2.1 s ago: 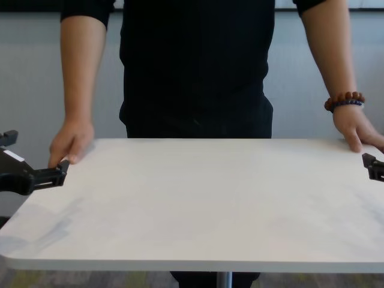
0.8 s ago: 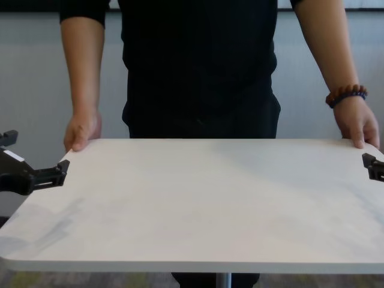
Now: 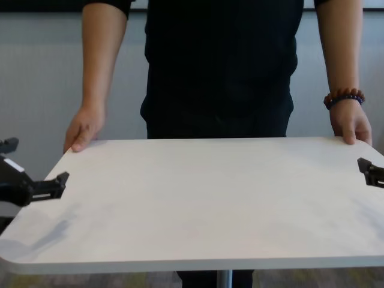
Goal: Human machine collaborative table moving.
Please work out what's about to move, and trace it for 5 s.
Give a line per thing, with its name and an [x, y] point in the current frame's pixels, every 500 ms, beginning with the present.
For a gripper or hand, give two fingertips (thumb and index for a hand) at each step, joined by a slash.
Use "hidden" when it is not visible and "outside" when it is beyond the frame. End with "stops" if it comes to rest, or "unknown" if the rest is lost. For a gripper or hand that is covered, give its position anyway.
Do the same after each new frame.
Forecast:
left gripper: [17, 140]/[67, 174] [4, 139]/[54, 180] [2, 164]/[29, 208] [0, 189]/[5, 235] [6, 208]/[11, 261] [11, 227]/[18, 287] [24, 228]/[30, 287] [25, 229]/[35, 287] [27, 225]/[44, 285] [29, 220]/[50, 281] [28, 221]/[47, 281]
right gripper: [383, 130]/[359, 160] [383, 138]/[362, 175] [383, 170]/[371, 211] [383, 201]/[380, 247] outside outside outside outside outside outside outside
hand on the left: [76, 149]/[65, 154] [89, 146]/[48, 149] [92, 146]/[58, 154] [94, 146]/[67, 158] [95, 146]/[68, 157] [96, 146]/[68, 157] [93, 146]/[66, 158] stops
hand on the right: [350, 142]/[369, 146] [355, 144]/[376, 149] [355, 144]/[377, 150] [356, 145]/[379, 151] [357, 145]/[379, 152] [358, 145]/[380, 152] [356, 144]/[378, 151] [355, 143]/[377, 150] stops

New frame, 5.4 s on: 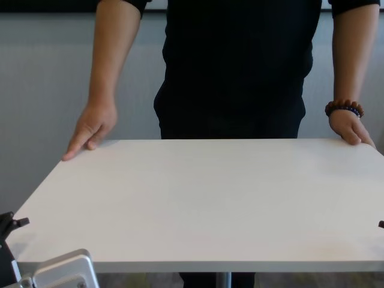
left gripper: [28, 221]/[45, 282] [29, 218]/[46, 281] [33, 217]/[50, 280] [37, 217]/[53, 279] [40, 217]/[56, 279] stops
right gripper: [379, 224]/[364, 287] [376, 222]/[360, 287] [374, 219]/[357, 285] [372, 217]/[355, 283] [369, 215]/[353, 280] [368, 213]/[354, 278] [372, 214]/[365, 279] [370, 213]/[366, 277] [366, 214]/[364, 277] [362, 215]/[358, 276] [358, 214]/[353, 274]
hand on the right: [356, 143]/[375, 148] [356, 143]/[375, 148] [353, 143]/[382, 152] [339, 144]/[372, 154] [321, 144]/[358, 155] [308, 144]/[347, 157] stops

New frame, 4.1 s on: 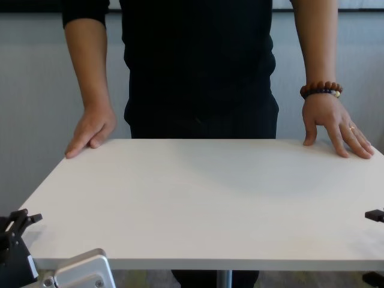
left gripper: [41, 217]/[57, 278] [41, 217]/[57, 278] [41, 217]/[57, 278] [41, 217]/[57, 278] [41, 217]/[57, 278] [41, 217]/[57, 278] [43, 220]/[55, 270] [44, 224]/[53, 259] [46, 228]/[51, 248] stops
right gripper: [365, 215]/[363, 277] [361, 214]/[357, 276] [358, 214]/[353, 274] [359, 212]/[353, 273] [359, 211]/[353, 271] [359, 211]/[353, 271] [359, 216]/[354, 265] [358, 222]/[354, 256] [357, 228]/[354, 248] stops
hand on the left: [94, 146]/[68, 157] [94, 146]/[68, 157] [94, 146]/[68, 157] [93, 146]/[68, 157] [92, 146]/[68, 157] [93, 147]/[68, 157] [94, 147]/[63, 157] [95, 148]/[56, 156] [96, 148]/[49, 156] [82, 155]/[47, 163] [66, 164]/[46, 172]
hand on the right: [307, 144]/[346, 157] [308, 144]/[346, 157] [308, 144]/[346, 157] [307, 144]/[346, 156] [307, 143]/[346, 156] [329, 137]/[353, 151] [340, 140]/[362, 152] [348, 145]/[372, 153] [355, 150]/[382, 155] [365, 154]/[383, 160] [374, 159]/[383, 165]

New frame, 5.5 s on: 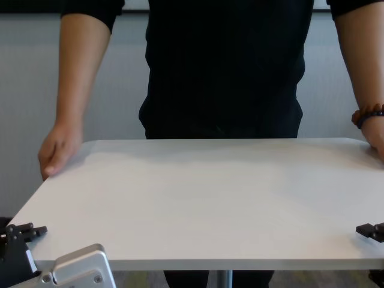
white pedestal table: [216, 202] [216, 202] [216, 202] [217, 196] [219, 185] [221, 174] [222, 164] [221, 159] [218, 155] [218, 156] [219, 158]
left gripper: [46, 230]/[50, 246] [46, 230]/[50, 246] [46, 229]/[50, 246] [49, 221]/[53, 237] [53, 207]/[56, 223] [57, 193]/[61, 208] [65, 178]/[68, 194] [66, 172]/[69, 188] [65, 168]/[67, 183] [68, 168]/[71, 184] [72, 171]/[75, 186]
right gripper: [356, 229]/[354, 247] [356, 229]/[354, 247] [355, 230]/[353, 247] [349, 223]/[347, 240] [341, 210]/[340, 227] [333, 197]/[331, 214] [321, 182]/[319, 199] [310, 174]/[309, 191] [301, 168]/[300, 185] [297, 167]/[296, 184] [295, 170]/[294, 186]
hand on the left: [49, 173]/[46, 181] [48, 176]/[45, 182] [48, 176]/[45, 181] [51, 169]/[48, 175] [55, 159]/[52, 165] [60, 148]/[56, 155] [68, 138]/[62, 144] [68, 133]/[62, 139] [65, 129]/[59, 136] [68, 132]/[62, 139] [72, 135]/[65, 141]
hand on the right: [383, 163]/[383, 170] [383, 167]/[383, 174] [383, 170]/[383, 175] [383, 164]/[383, 169] [383, 151]/[383, 159] [383, 140]/[383, 149] [383, 134]/[383, 141] [382, 134]/[383, 139] [377, 132]/[383, 136] [371, 135]/[382, 138] [369, 138]/[378, 142]

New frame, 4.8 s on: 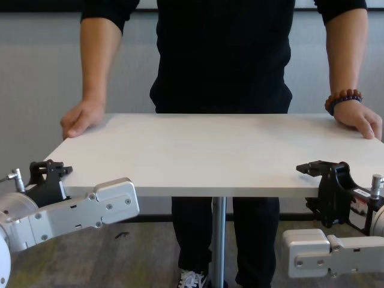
white pedestal table: [219, 157] [219, 160] [219, 161] [220, 162] stops
left gripper: [72, 169]/[75, 185] [73, 173]/[76, 188] [75, 175]/[77, 191] [77, 178]/[79, 193] [79, 180]/[81, 195] stops
right gripper: [296, 168]/[295, 185] [292, 172]/[291, 188] [289, 176]/[288, 193] [286, 181]/[284, 197] [284, 183]/[282, 200] stops
hand on the left: [71, 134]/[65, 140] [73, 137]/[66, 143] [74, 139]/[68, 145] [76, 141]/[70, 146] [77, 142]/[71, 148] [77, 143]/[70, 149] [78, 143]/[70, 150] [82, 140]/[68, 148] [118, 107]/[110, 116] [155, 74]/[151, 84] [184, 113]/[176, 126]
hand on the right: [370, 137]/[379, 141] [367, 139]/[377, 143] [366, 140]/[376, 144] [365, 141]/[376, 145] [365, 142]/[375, 146] [364, 143]/[374, 146] [361, 142]/[374, 146] [356, 140]/[376, 145] [324, 129]/[337, 133] [292, 118]/[299, 121] [287, 110]/[286, 115]

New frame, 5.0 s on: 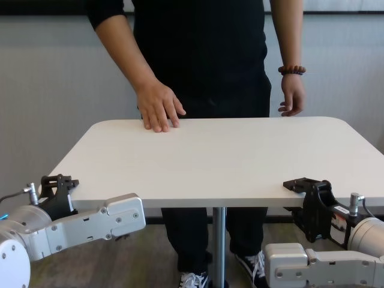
left gripper: [79, 182]/[81, 197] [79, 182]/[81, 197] [79, 182]/[81, 197] [79, 180]/[83, 207] [78, 178]/[83, 216] [76, 178]/[80, 220] [75, 178]/[79, 225] [73, 171]/[81, 221] [71, 154]/[89, 203] [69, 138]/[97, 185] [64, 146]/[98, 193]
right gripper: [283, 184]/[281, 202] [283, 184]/[281, 202] [283, 184]/[281, 202] [284, 180]/[283, 215] [285, 178]/[284, 224] [286, 176]/[285, 224] [289, 174]/[286, 223] [290, 168]/[282, 218] [289, 156]/[270, 207] [288, 143]/[257, 195] [288, 157]/[255, 213]
hand on the left: [184, 113]/[176, 126] [181, 118]/[176, 127] [179, 113]/[172, 122] [124, 126]/[111, 133] [90, 133]/[74, 138] [90, 132]/[74, 137] [91, 132]/[76, 136] [95, 130]/[78, 134] [101, 127]/[81, 129] [106, 124]/[84, 125] [119, 122]/[93, 123]
hand on the right: [287, 110]/[286, 115] [303, 115]/[310, 119] [332, 114]/[339, 119] [348, 123]/[355, 127] [356, 128]/[364, 131] [355, 128]/[362, 131] [356, 129]/[363, 132] [355, 129]/[363, 133] [350, 128]/[362, 133] [345, 128]/[360, 132] [342, 127]/[358, 132]

